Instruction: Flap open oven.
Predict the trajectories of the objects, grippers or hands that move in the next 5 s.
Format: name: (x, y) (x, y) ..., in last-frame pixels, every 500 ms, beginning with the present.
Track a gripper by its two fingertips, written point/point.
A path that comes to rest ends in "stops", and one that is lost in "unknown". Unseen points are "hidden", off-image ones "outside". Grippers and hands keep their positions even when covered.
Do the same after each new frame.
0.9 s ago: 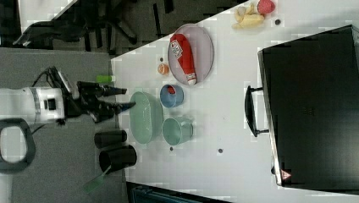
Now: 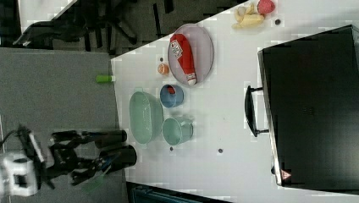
oven door with black handle: (263, 110) (263, 110) (263, 110) (263, 110) (263, 110) (263, 110) (263, 110) (260, 110) (256, 110) (253, 110) (253, 108)
black robot gripper: (112, 160)/(109, 136) (137, 146)/(135, 141) (163, 142)/(160, 137) (196, 134)/(192, 131) (231, 125)/(225, 125) (259, 117)/(253, 119) (262, 115)/(257, 116) (257, 113)/(253, 113) (248, 111)/(245, 112) (240, 110)/(238, 111) (242, 116)/(240, 117)

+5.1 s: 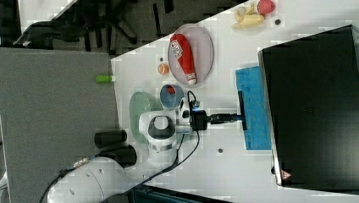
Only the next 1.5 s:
black robot gripper: (242, 117)/(240, 118) (235, 114)/(231, 115) (194, 114)/(191, 112) (159, 113)/(156, 109)

